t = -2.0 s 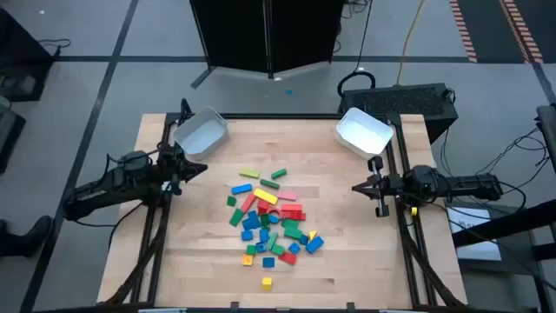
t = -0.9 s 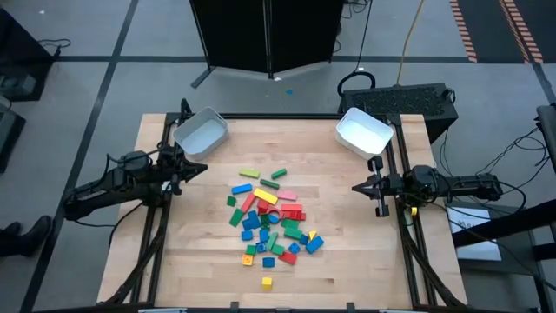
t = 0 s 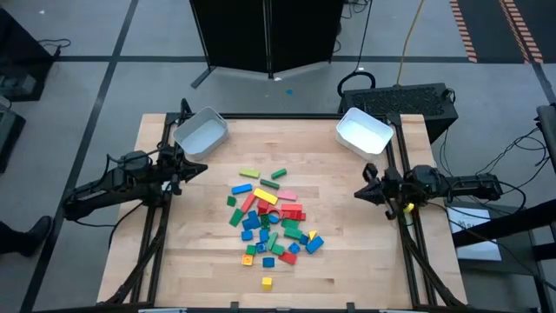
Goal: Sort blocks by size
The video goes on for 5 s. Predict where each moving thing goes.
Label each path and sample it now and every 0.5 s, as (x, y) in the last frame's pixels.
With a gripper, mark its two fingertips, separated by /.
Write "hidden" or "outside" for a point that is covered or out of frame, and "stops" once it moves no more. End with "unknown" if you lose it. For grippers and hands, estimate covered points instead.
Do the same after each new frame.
yellow triangular block: (312, 235) (312, 235) (312, 235) (312, 235) (312, 235) (312, 235) (312, 235) (312, 235) hidden hidden (325, 214)
robot's left gripper: (207, 168)/(207, 168) (207, 167)/(207, 167) (195, 140)/(195, 140) (184, 138)/(184, 138) (197, 145)/(197, 145) (197, 151)/(196, 152) (212, 139)/(212, 141) (221, 146)/(215, 156) (230, 159)/(228, 167) (230, 162)/(230, 171) (230, 164)/(230, 171)
robot's right gripper: (354, 195)/(354, 195) (374, 163)/(374, 163) (377, 151)/(377, 150) (329, 167)/(330, 157) (331, 222)/(329, 209) (328, 224)/(327, 209) (320, 223)/(320, 208) (318, 226)/(317, 208) (324, 251)/(316, 235) (315, 261)/(307, 245) (318, 251)/(315, 245)

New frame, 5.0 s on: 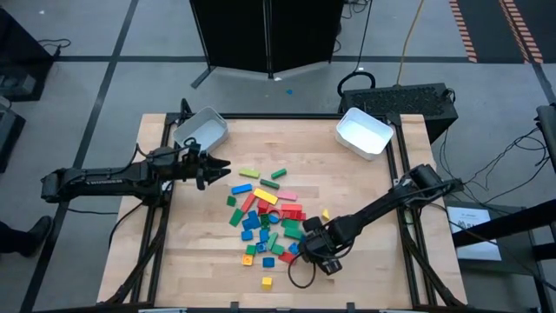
gray plastic bin: (201, 133) (201, 133) (201, 133) (201, 133) (201, 133) (202, 134) (204, 135) (217, 138) stops
robot's left gripper: (230, 164)/(230, 171) (229, 160)/(230, 165) (224, 144)/(227, 149) (210, 131)/(219, 136) (210, 140)/(222, 144) (200, 129)/(214, 132) (215, 127)/(228, 129) (237, 119)/(248, 121) (222, 133)/(234, 137) (215, 162)/(226, 166) (221, 168)/(231, 175)
robot's right gripper: (318, 251)/(315, 245) (302, 201)/(302, 194) (369, 131)/(375, 128) (361, 128)/(366, 125) (356, 130)/(363, 125) (353, 131)/(365, 124) (353, 129)/(363, 122) (346, 130)/(356, 123) (342, 131)/(352, 125) (337, 128)/(348, 122) (337, 128)/(348, 122)

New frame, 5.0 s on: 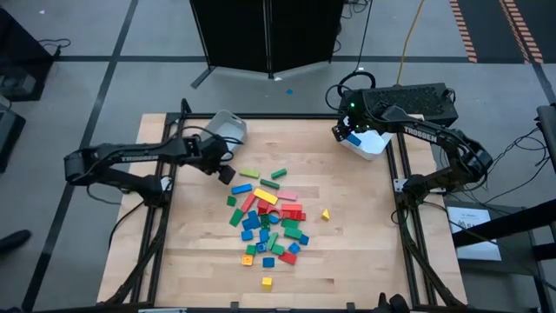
yellow triangular block: (325, 214) (325, 214) (325, 214) (325, 214) hidden hidden hidden hidden hidden (232, 129) (226, 138)
robot's left gripper: (221, 168)/(231, 175) (216, 158)/(227, 166) (208, 154)/(219, 161) (213, 140)/(224, 147) (206, 132)/(217, 139) (203, 131)/(214, 139) (203, 131)/(214, 139) (203, 131)/(214, 139) (195, 124)/(206, 130) (191, 121)/(202, 127) (191, 121)/(202, 127)
robot's right gripper: (337, 128)/(348, 122) (338, 128)/(348, 122) (332, 132)/(341, 126) (318, 182)/(321, 171) (321, 201)/(331, 195) (317, 222)/(328, 216) (320, 219)/(328, 215) (314, 204)/(315, 204) (257, 131)/(258, 131) (233, 134)/(233, 134) (223, 131)/(230, 125)

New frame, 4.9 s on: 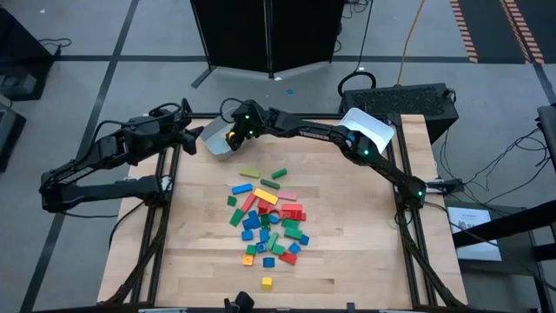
lime green long block: (249, 173) (249, 173) hidden hidden hidden (335, 106) hidden (366, 139) (367, 140) hidden hidden
robot's right gripper: (225, 133)/(230, 128) (249, 170)/(252, 159) (244, 177)/(247, 166) (251, 174)/(252, 170) (265, 151)/(267, 148) (331, 105)/(334, 102) (354, 128)/(358, 127) (350, 129)/(364, 126) (290, 144)/(295, 135) (277, 167)/(279, 157) (279, 178)/(279, 168)

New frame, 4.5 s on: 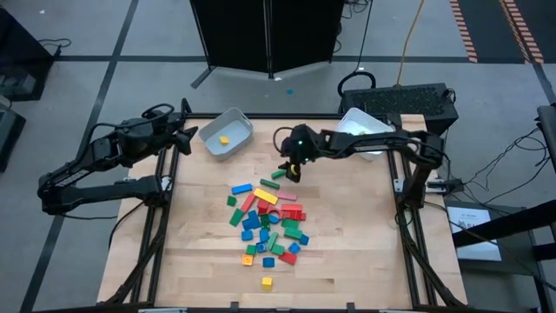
green short block: (279, 174) hidden hidden hidden hidden hidden (373, 135) (373, 135) (373, 135) (373, 135) hidden
robot's right gripper: (277, 167)/(279, 157) (279, 178)/(279, 168) (283, 169)/(283, 167) (349, 134)/(350, 132) (364, 138)/(371, 135) (304, 133)/(311, 128) (261, 180)/(264, 171) (266, 186)/(269, 176) (273, 182)/(275, 177) (306, 150)/(307, 148) (362, 133)/(364, 132)

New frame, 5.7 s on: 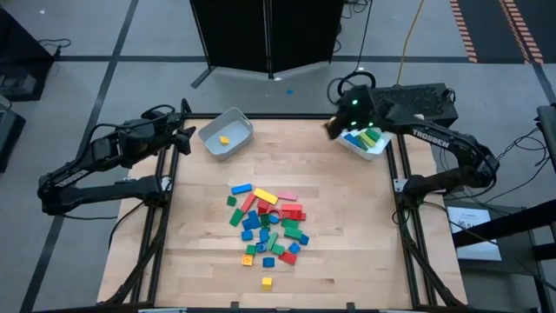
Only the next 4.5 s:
pink long block: (287, 196) (287, 196) (287, 196) (287, 196) (287, 196) hidden hidden hidden hidden (352, 129)
robot's right gripper: (319, 127)/(326, 122) (288, 189)/(290, 181) (283, 196)/(286, 184) (282, 195)/(286, 184) (283, 196)/(286, 185) (288, 191)/(290, 187) (305, 149)/(308, 147) (358, 127)/(362, 126) (344, 128)/(358, 126) (294, 191)/(297, 180)

